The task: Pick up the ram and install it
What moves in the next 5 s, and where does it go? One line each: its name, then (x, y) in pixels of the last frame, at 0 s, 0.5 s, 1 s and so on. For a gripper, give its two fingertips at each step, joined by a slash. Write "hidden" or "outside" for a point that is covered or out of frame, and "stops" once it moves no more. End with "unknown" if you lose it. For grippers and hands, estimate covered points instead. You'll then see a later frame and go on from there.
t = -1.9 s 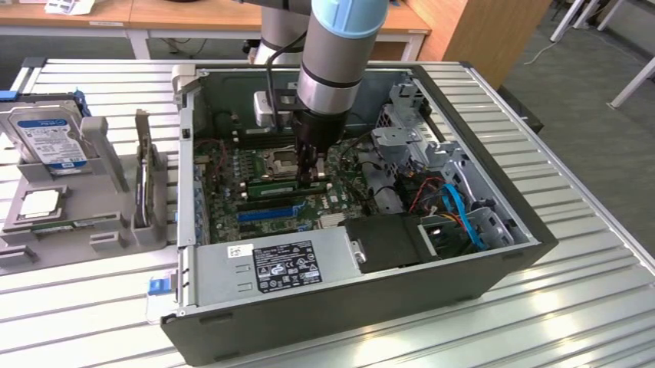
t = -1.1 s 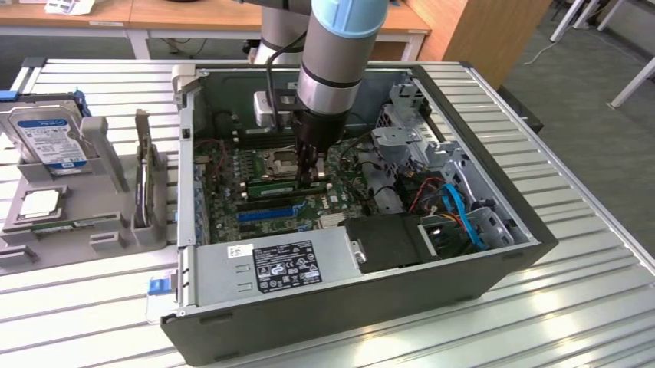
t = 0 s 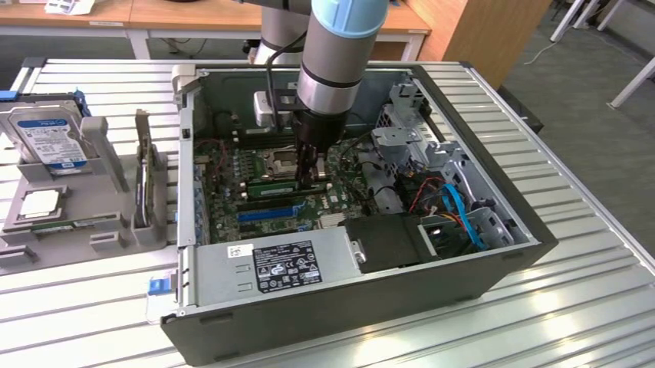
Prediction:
black robot gripper: (303, 190)/(301, 180) (303, 190)/(301, 180) (303, 189)/(301, 178) (305, 185)/(303, 174) (306, 181)/(304, 170) (306, 177)/(304, 166) (307, 171)/(305, 160) (308, 164)/(306, 154) (309, 158)/(307, 148) (310, 152)/(308, 142) (310, 147)/(308, 137)

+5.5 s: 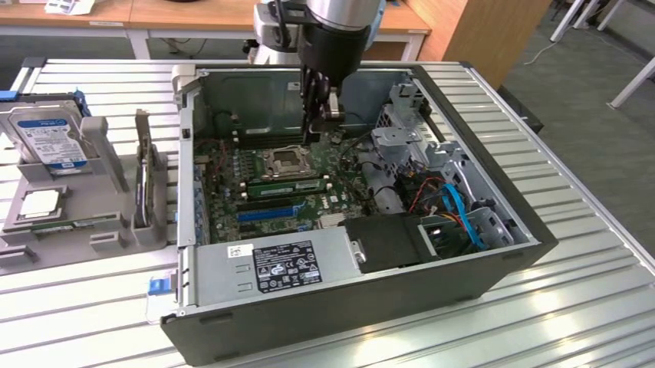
black robot gripper: (311, 142)/(309, 132) (311, 141)/(309, 130) (311, 140)/(309, 130) (311, 140)/(309, 130) (311, 139)/(309, 131) (311, 137)/(310, 134) (311, 137)/(310, 134) (313, 137)/(312, 134) (319, 136)/(318, 133) (326, 136)/(325, 133) (331, 136)/(330, 133)

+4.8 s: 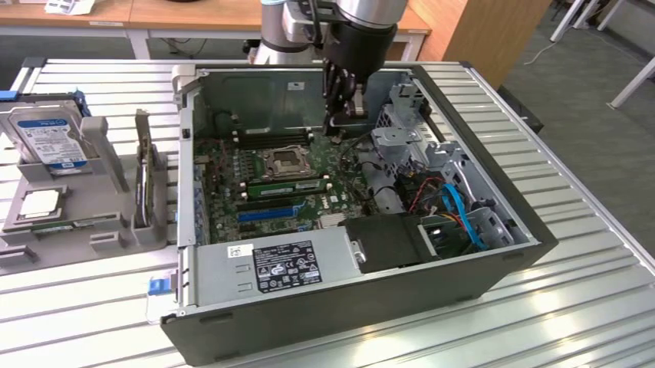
black robot gripper: (331, 136)/(330, 133) (333, 136)/(332, 133) (333, 138)/(332, 135) (333, 142)/(332, 139) (333, 145)/(332, 142) (332, 148)/(331, 145) (332, 151)/(331, 148) (331, 154)/(330, 151) (331, 158)/(330, 155) (330, 163)/(329, 160) (330, 167)/(329, 164)

